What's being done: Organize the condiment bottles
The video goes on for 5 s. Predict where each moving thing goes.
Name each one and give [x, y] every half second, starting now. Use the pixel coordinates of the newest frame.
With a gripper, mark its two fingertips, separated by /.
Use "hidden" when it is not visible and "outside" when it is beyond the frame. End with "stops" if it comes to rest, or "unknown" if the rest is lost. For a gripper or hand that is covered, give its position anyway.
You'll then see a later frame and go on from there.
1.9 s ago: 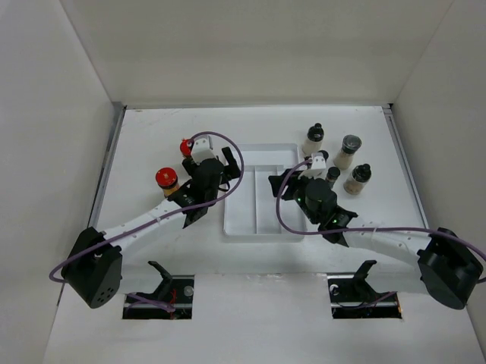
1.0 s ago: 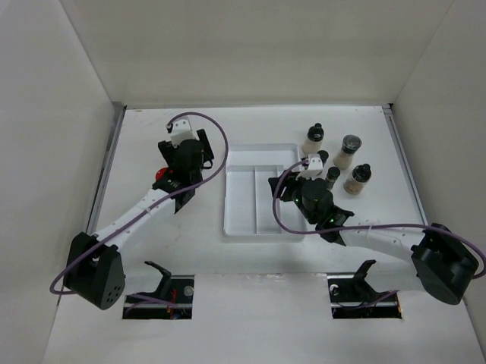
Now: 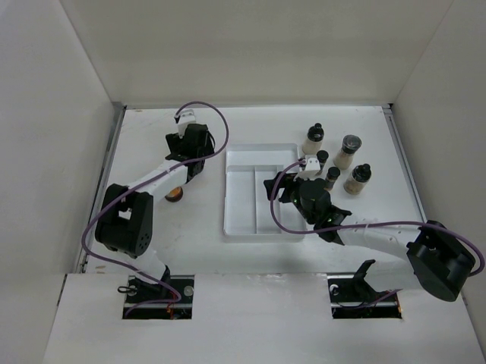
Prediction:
red-lidded sauce jar: [191, 155] [193, 154] [207, 146] [238, 143] [241, 147] stops
robot's left gripper: [181, 151]/[203, 146] [186, 151]/[204, 147] [197, 140]/[218, 136] [227, 134]/[246, 134] [229, 140]/[252, 140] [181, 143]/[209, 135] [150, 184]/[176, 170] [158, 186]/[180, 175] [164, 184]/[183, 177] [213, 161]/[234, 159] [227, 170]/[247, 170]
robot's right gripper: [265, 181]/[283, 179] [265, 180]/[283, 179] [273, 176]/[291, 176] [277, 174]/[295, 175] [278, 174]/[296, 175] [279, 172]/[298, 174] [274, 177]/[295, 178] [273, 177]/[293, 179] [272, 178]/[293, 180] [272, 178]/[293, 179] [283, 172]/[292, 173]

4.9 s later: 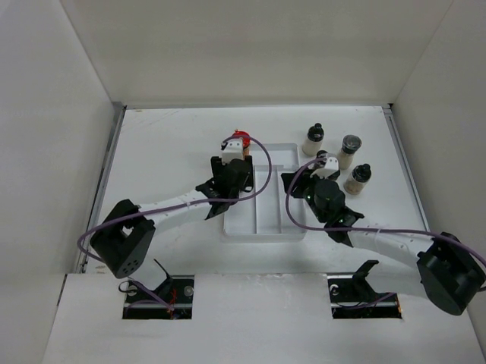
small black-capped spice shaker: hidden [316, 190] [316, 190] [316, 190] [316, 190] [316, 190] [305, 177] [282, 160] [265, 150] stops
robot's left gripper: [226, 170]/[246, 170] [231, 167]/[253, 167] [238, 158]/[266, 158] [251, 161]/[275, 164] [259, 164]/[271, 166] [217, 170]/[230, 168] [197, 176]/[210, 171] [198, 176]/[210, 171] [201, 176]/[214, 172] stops
robot's right gripper: [283, 173]/[291, 174] [287, 169]/[304, 171] [308, 169]/[309, 169] [326, 161]/[342, 169] [315, 175]/[333, 182] [315, 177]/[325, 180] [300, 153]/[311, 156] [266, 137]/[276, 138] [261, 142]/[271, 143] [260, 139]/[278, 142] [319, 133]/[332, 139]

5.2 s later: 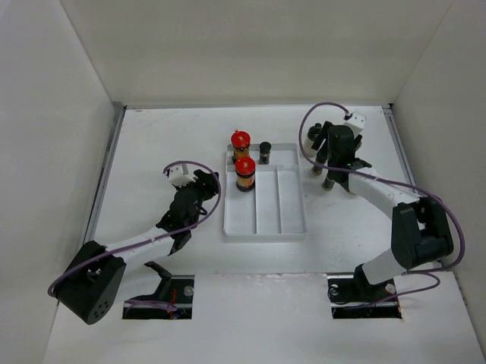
small black-capped spice shaker: [320, 162] [320, 162] [313, 152] [291, 141] [286, 147] stops
black-capped white powder bottle: [313, 140] [313, 140] [313, 140] hidden [313, 140] hidden [313, 140] [313, 140] [313, 140] [310, 149] [297, 166]
robot's right gripper: [320, 138]/[339, 146] [317, 152]/[332, 156] [311, 143]/[323, 146] [286, 133]/[297, 135] [280, 138]/[297, 140] [300, 130]/[306, 132] [328, 136]/[347, 144] [311, 129]/[333, 134] [309, 130]/[326, 133] [315, 133]/[331, 136] [294, 155]/[311, 156]

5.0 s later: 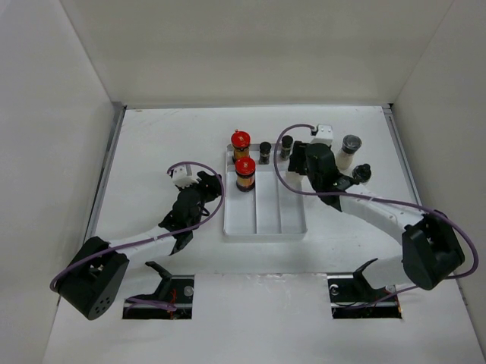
gray-lidded salt grinder: [347, 152] [347, 152] [347, 152] [347, 152] [347, 152] [345, 148] [334, 130] [289, 149] [268, 160] [267, 168] [267, 168]
robot's right gripper: [292, 156]/[309, 157] [283, 163]/[299, 164] [286, 153]/[308, 155] [348, 134]/[370, 145] [343, 131]/[366, 141] [344, 136]/[360, 143] [336, 118]/[354, 124] [277, 125]/[297, 125] [258, 143]/[276, 141] [257, 155]/[274, 153] [259, 146]/[282, 146]

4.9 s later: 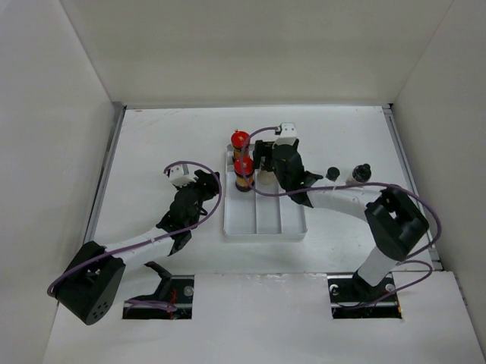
small black-capped spice shaker: [330, 178] [330, 178] hidden [323, 177] [299, 182] [267, 188] stops
black-capped tan spice bottle: [357, 179] hidden [357, 179] [357, 179] [357, 179] [357, 179] [357, 179] hidden [357, 179] [355, 178] [336, 167]
robot's right gripper: [255, 151]/[278, 150] [332, 137]/[341, 140] [323, 166]/[342, 172] [327, 169]/[338, 173] [276, 177]/[288, 176] [260, 180]/[272, 179] [255, 179]/[277, 176] [336, 157]/[347, 162] [353, 165]/[375, 179] [353, 168]/[369, 176] [331, 157]/[349, 163]

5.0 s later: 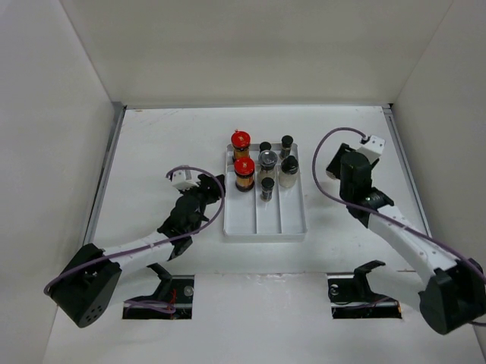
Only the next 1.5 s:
black-capped tan spice bottle: [339, 165] [297, 184] [292, 189] [289, 191]
robot's left gripper: [208, 178]/[221, 174] [197, 179]/[211, 172] [193, 184]/[208, 175] [192, 184]/[209, 175]
robot's right gripper: [337, 157]/[354, 164] [292, 176]/[310, 177] [285, 185]/[302, 185] [297, 167]/[322, 171]

